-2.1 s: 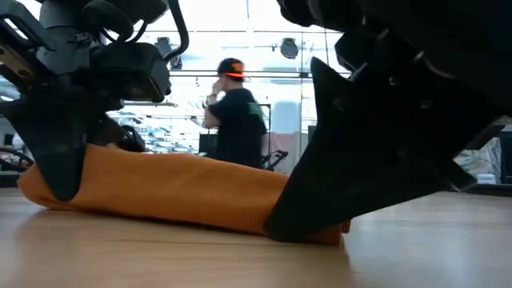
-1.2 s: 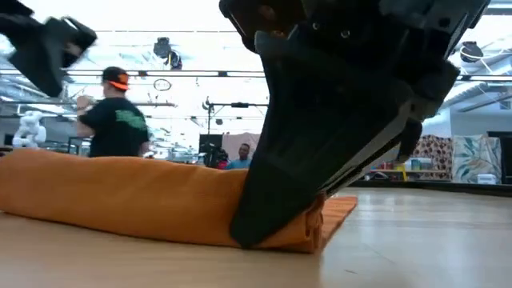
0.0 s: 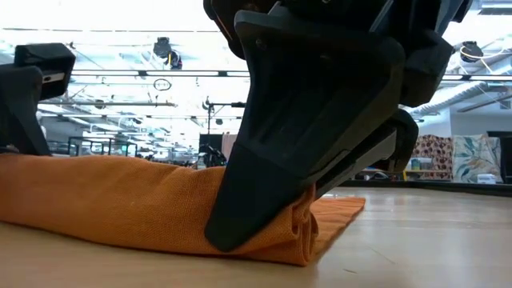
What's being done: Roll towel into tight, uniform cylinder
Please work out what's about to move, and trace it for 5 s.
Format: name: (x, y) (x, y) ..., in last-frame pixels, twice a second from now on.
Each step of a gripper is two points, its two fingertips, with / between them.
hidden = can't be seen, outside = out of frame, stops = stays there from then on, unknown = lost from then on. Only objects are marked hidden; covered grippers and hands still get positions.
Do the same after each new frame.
orange towel: (164, 206) (172, 200) (179, 193) (185, 192) (187, 194) (187, 195) (185, 194) (183, 193) (184, 194) (188, 195) (191, 197)
robot's left gripper: (51, 172)/outside (24, 212)/outside (15, 195)/(8, 193) (55, 186)/(52, 184) (59, 188)/(56, 186) (84, 198)/(60, 185) outside outside (89, 164)/(17, 205) (106, 209)/(70, 228) (34, 217)/(28, 217)
robot's right gripper: (223, 273)/(224, 273) (228, 281)/(229, 280) (294, 170)/(296, 170) (229, 194)/(248, 168) (244, 235)/(258, 217) (270, 262)/(272, 260) (271, 284)/(272, 284) (274, 231)/(274, 231) (253, 220)/(253, 220) (259, 220)/(259, 220) (278, 162)/(282, 170)

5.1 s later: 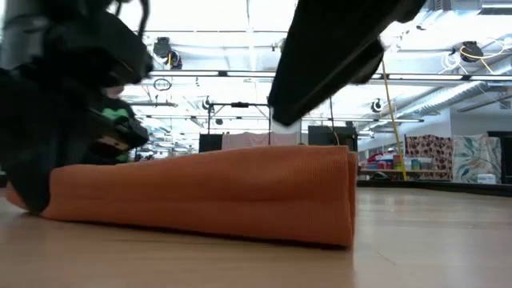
orange towel: (192, 197) (183, 193) (187, 195) (186, 199) (179, 202) (175, 202) (171, 202) (172, 205) (180, 199) (181, 198) (185, 199)
robot's left gripper: (44, 215)/(39, 215) (47, 190)/(44, 188) (56, 184)/(53, 182) (80, 202)/(48, 187) (96, 95)/(48, 65) (36, 119)/outside (58, 196)/(20, 208) (7, 215)/outside (26, 197)/(17, 193) (44, 199)/(37, 195) (63, 203)/(56, 201)
robot's right gripper: (275, 136)/(279, 146) (267, 169)/(282, 155) (255, 236)/(272, 219) (262, 270)/(270, 263) (263, 285)/(264, 285) (258, 262)/(259, 262) (242, 255)/(244, 256) (220, 127)/(240, 137) (262, 212)/(291, 172) (318, 266)/(333, 201) (299, 278)/(309, 260)

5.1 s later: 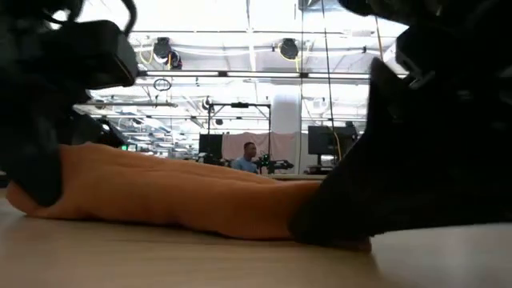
orange towel: (186, 199) (197, 195) (213, 179) (221, 173) (226, 177) (229, 180) (229, 183) (230, 187) (231, 189) (234, 186) (224, 198)
robot's left gripper: (62, 205)/(50, 203) (50, 196)/outside outside (69, 146)/outside (97, 175)/(18, 220) (115, 160)/(40, 204) (89, 220)/(79, 224) (61, 213)/(52, 212) (95, 209)/(89, 206) (101, 209)/(95, 206) (105, 203)/(101, 200)
robot's right gripper: (307, 277)/(310, 272) (330, 270)/(330, 269) (308, 207)/(308, 207) (290, 179)/(290, 179) (284, 177)/(285, 177) (281, 178)/(282, 178) (295, 186)/(296, 186) (327, 82)/(334, 111) (260, 157)/(292, 143) (268, 177)/(297, 152) (273, 252)/(296, 231)

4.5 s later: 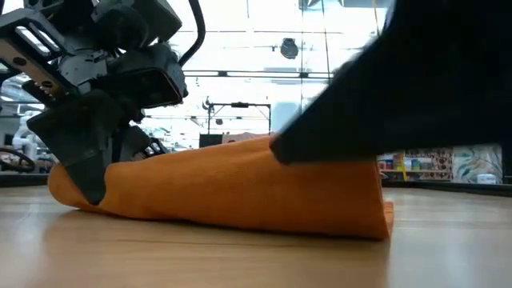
orange towel: (234, 186) (224, 198) (237, 198) (250, 199) (258, 200) (264, 201) (290, 197) (280, 197) (270, 198) (267, 201) (264, 203)
robot's left gripper: (101, 209)/(95, 206) (105, 203)/(101, 200) (136, 201)/(104, 185) (126, 76)/(54, 40) (101, 160)/(22, 184) (86, 186)/(81, 187) (91, 180)/(88, 178) (129, 176)/(127, 175) (130, 177)/(127, 174) (155, 180)/(139, 169) (127, 156)/(68, 141)
robot's right gripper: (268, 177)/(297, 152) (273, 252)/(296, 231) (312, 258)/(314, 258) (341, 275)/(343, 274) (333, 278)/(335, 277) (331, 283)/(334, 279) (390, 93)/(370, 100) (271, 141)/(304, 120) (296, 211)/(332, 174) (321, 260)/(350, 236) (334, 268)/(339, 266)

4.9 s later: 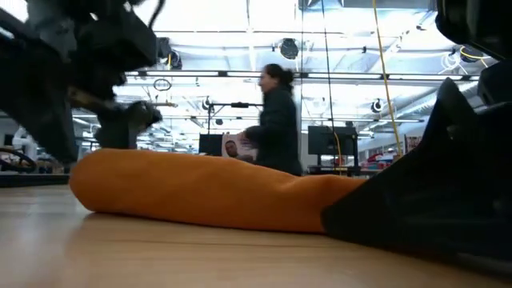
orange towel: (264, 203) (265, 204) (265, 204) (269, 205) (274, 204) (276, 203) (282, 208) (298, 212) (306, 213) (278, 205) (257, 203)
robot's left gripper: (124, 178)/(65, 165) (73, 118)/outside (111, 167)/(34, 206) (123, 197)/(99, 208) (53, 202)/(35, 199) (89, 204)/(78, 197) (116, 203)/(105, 198) (141, 190)/(129, 188) (137, 192)/(133, 192) (109, 206)/(107, 206) (90, 202)/(88, 202)
robot's right gripper: (334, 264)/(342, 260) (333, 274)/(339, 272) (330, 277)/(336, 275) (332, 277)/(337, 275) (442, 208)/(424, 170) (306, 163)/(344, 157) (330, 249)/(356, 246) (339, 248)/(356, 228) (498, 199)/(488, 188) (381, 234)/(389, 226) (438, 148)/(445, 147)

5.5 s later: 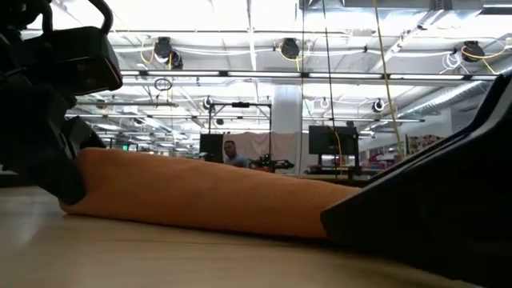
orange towel: (248, 204) (258, 202) (261, 199) (269, 200) (277, 201) (279, 200) (283, 194) (299, 184) (323, 186) stops
robot's left gripper: (73, 205)/(70, 203) (90, 198)/(77, 196) (73, 88)/(8, 64) (110, 130)/(53, 161) (153, 165)/(112, 197) (134, 200)/(130, 202) (100, 187)/(98, 187) (133, 167)/(131, 166) (147, 190)/(146, 189) (147, 193)/(146, 192) (156, 198)/(135, 175)
robot's right gripper: (309, 247)/(347, 215) (347, 269)/(360, 258) (359, 269)/(363, 268) (362, 270)/(367, 269) (366, 268)/(371, 267) (379, 261)/(384, 260) (405, 106)/(416, 114) (501, 121)/(483, 123) (417, 170)/(394, 147) (410, 242)/(387, 211) (414, 254)/(405, 245)

